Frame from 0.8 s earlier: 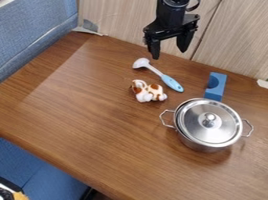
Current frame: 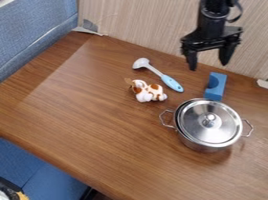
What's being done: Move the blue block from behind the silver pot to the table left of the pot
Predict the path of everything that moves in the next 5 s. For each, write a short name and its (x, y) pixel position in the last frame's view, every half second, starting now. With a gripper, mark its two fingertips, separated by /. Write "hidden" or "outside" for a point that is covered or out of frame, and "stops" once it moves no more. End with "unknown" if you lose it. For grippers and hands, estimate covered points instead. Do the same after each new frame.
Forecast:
blue arch block: (215, 87) (215, 87) (215, 87) (211, 75) (207, 62) (194, 49) (126, 55) (103, 96) (104, 106) (105, 116) (105, 122)
black robot gripper: (193, 70)/(224, 65) (204, 83)/(236, 83) (199, 90)/(229, 91) (199, 77)/(225, 78) (198, 63)/(220, 64) (187, 48)/(206, 49) (118, 54)/(138, 53) (95, 99)/(114, 94) (97, 109)/(116, 103) (99, 119)/(117, 112) (100, 125)/(118, 117)

